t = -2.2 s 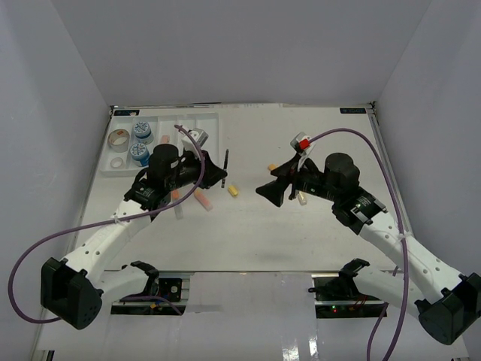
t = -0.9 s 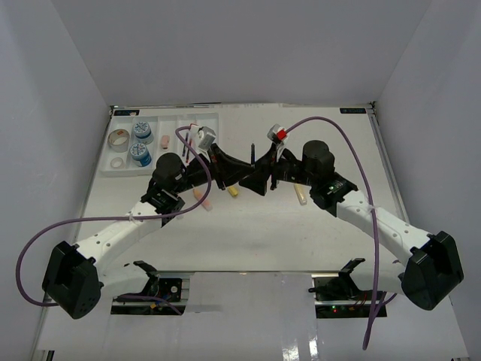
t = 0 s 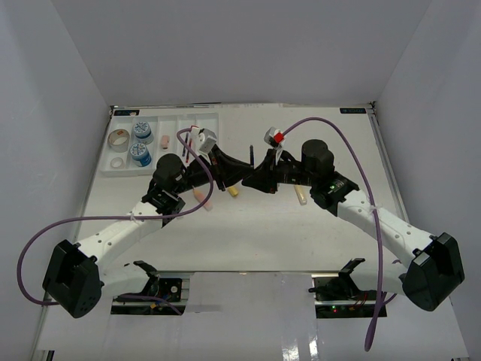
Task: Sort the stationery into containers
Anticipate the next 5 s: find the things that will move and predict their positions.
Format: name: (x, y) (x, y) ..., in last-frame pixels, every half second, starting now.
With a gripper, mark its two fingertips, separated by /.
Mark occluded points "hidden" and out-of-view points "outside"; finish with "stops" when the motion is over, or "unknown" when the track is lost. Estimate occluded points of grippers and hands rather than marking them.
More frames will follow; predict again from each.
black pen: (253, 164) (253, 167) (254, 170) (254, 171) (255, 172) (254, 173) (254, 174) (259, 175) (266, 175) (282, 181) (288, 190)
robot's left gripper: (254, 169)/(254, 169) (254, 168)/(256, 172) (255, 162)/(258, 168) (258, 162)/(259, 163) (258, 162)/(259, 163) (257, 167)/(257, 168) (257, 167)/(257, 168) (257, 166)/(258, 167) (240, 160)/(254, 170) (226, 175)/(244, 168) (233, 184)/(245, 179)
robot's right gripper: (241, 180)/(242, 179) (243, 184)/(243, 182) (244, 187)/(244, 186) (244, 189)/(245, 187) (243, 193)/(246, 185) (241, 187)/(245, 177) (241, 185)/(244, 177) (242, 183)/(242, 181) (252, 183)/(253, 182) (273, 190)/(274, 189) (280, 198)/(281, 197)

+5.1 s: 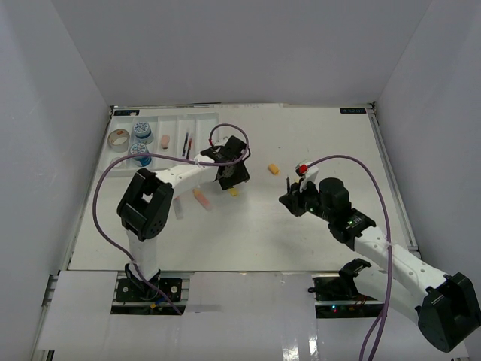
black pen: (289, 192) (288, 192) (288, 192) (288, 192) (288, 193) (288, 193) (287, 194) (284, 194) (271, 192) (252, 186) (242, 179)
clear pen cap: hidden hidden hidden (236, 185) (236, 185) (236, 185) (236, 185) (236, 183) hidden hidden (233, 143)
robot's left gripper: (232, 186)/(245, 180) (231, 187)/(243, 181) (227, 187)/(239, 182) (233, 179)/(245, 174) (231, 188)/(243, 182) (230, 188)/(239, 184) (231, 186)/(237, 184) (233, 184)/(235, 183) (240, 160)/(243, 160) (235, 142)/(237, 142) (233, 144)/(235, 144)
robot's right gripper: (280, 198)/(281, 197) (278, 197)/(280, 196) (278, 197)/(280, 196) (278, 197)/(280, 196) (278, 199)/(280, 198) (278, 199)/(280, 198) (278, 200)/(279, 199) (277, 202)/(278, 201) (262, 199)/(263, 198) (238, 193)/(239, 192) (231, 187)/(232, 186)

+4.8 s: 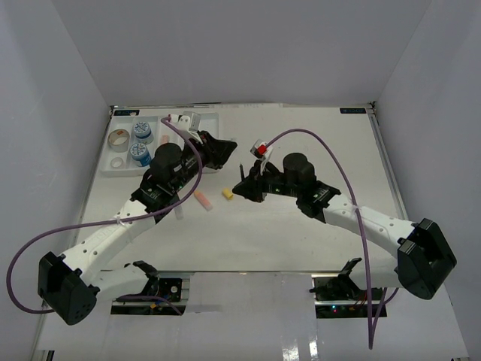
black pen: (243, 180) (241, 177) (239, 174) (238, 174) (238, 174) (238, 174) (238, 172) (238, 169) (239, 166) (243, 164) (246, 170)
clear pen cap: (234, 142) (233, 144) (234, 144) (234, 146) (234, 147) (234, 147) (234, 148) (235, 148) (237, 147) (240, 145) (242, 152)
robot's left gripper: (233, 142)/(235, 142) (232, 144)/(234, 144) (233, 144)/(235, 144) (234, 145)/(236, 146) (232, 145)/(234, 146) (232, 145)/(234, 146) (233, 147)/(235, 147) (234, 146)/(236, 147) (233, 146)/(237, 148) (228, 147)/(243, 157) (225, 130)/(237, 143)
robot's right gripper: (232, 189)/(233, 188) (230, 186)/(231, 184) (228, 183)/(229, 182) (228, 183)/(229, 181) (227, 184)/(228, 183) (227, 184)/(228, 183) (227, 182)/(228, 180) (227, 177)/(228, 176) (228, 177)/(229, 175) (230, 172)/(231, 171) (235, 182)/(236, 180)

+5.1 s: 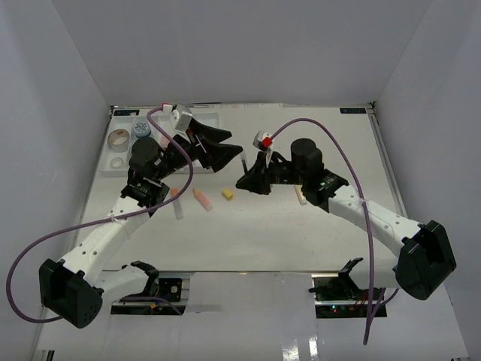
robot's left gripper: (231, 133)/(241, 146) (238, 138)/(243, 144) (242, 142)/(243, 144) (241, 142)/(244, 145) (236, 138)/(244, 144) (240, 138)/(247, 147) (247, 140)/(252, 147) (252, 144)/(255, 149) (254, 147)/(255, 149) (253, 150)/(254, 151) (253, 152)/(254, 154)

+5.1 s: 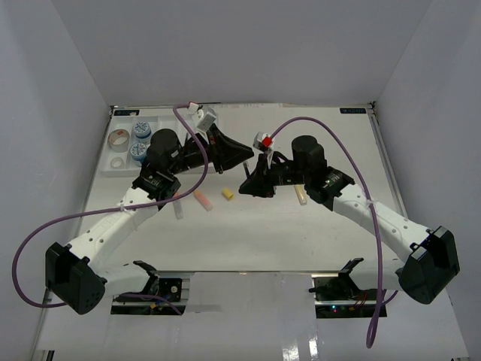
black pen: (248, 174) (248, 174) (250, 173) (248, 172) (220, 155) (192, 139) (187, 147) (186, 153) stops
clear pen cap: (243, 158) (244, 158) (246, 158) (250, 159) hidden hidden (189, 139) stops
grey highlighter with orange cap: (177, 203) (177, 203) (177, 203) (177, 203) (177, 203) (177, 203) (177, 203) (177, 203) (177, 203) (177, 203) (186, 178)
robot's left gripper: (253, 152)/(254, 154) (254, 153)/(255, 154) (254, 152)/(255, 153) (259, 151)/(260, 153) (241, 134)/(243, 135) (189, 116)/(191, 116) (187, 124)/(189, 124) (178, 131)/(195, 128) (164, 179)/(181, 171) (169, 206)/(180, 199) (180, 200)/(185, 198)
robot's right gripper: (238, 189)/(239, 187) (239, 188)/(240, 186) (240, 187)/(240, 185) (240, 183)/(242, 171) (250, 211)/(258, 191) (258, 217)/(270, 198) (260, 220)/(272, 202) (260, 220)/(272, 202) (263, 213)/(277, 196) (265, 215)/(279, 198) (265, 217)/(280, 200)

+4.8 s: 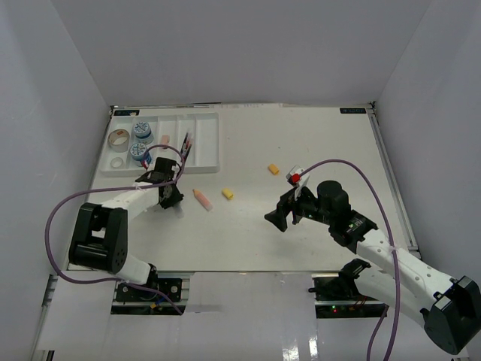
grey highlighter with orange cap: (177, 203) (195, 153) (205, 150) stops
yellow highlighter: hidden hidden (300, 193) (300, 193) hidden hidden (266, 181) (263, 180) (261, 182) stops
robot's left gripper: (174, 203)/(178, 201) (192, 155)/(196, 153) (196, 148)/(212, 144) (197, 127)/(219, 122) (194, 162)/(215, 163) (195, 158)/(215, 160) (207, 163)/(225, 163) (239, 174)/(255, 173) (251, 171)/(258, 170) (258, 170)/(260, 169) (259, 171)/(261, 173)
robot's right gripper: (265, 215)/(279, 198) (265, 217)/(280, 200) (268, 215)/(285, 199) (286, 198)/(309, 193) (294, 198)/(311, 196) (300, 199)/(306, 198) (281, 195)/(287, 193) (260, 191)/(265, 188) (258, 192)/(263, 189) (255, 195)/(267, 187) (256, 199)/(270, 181)

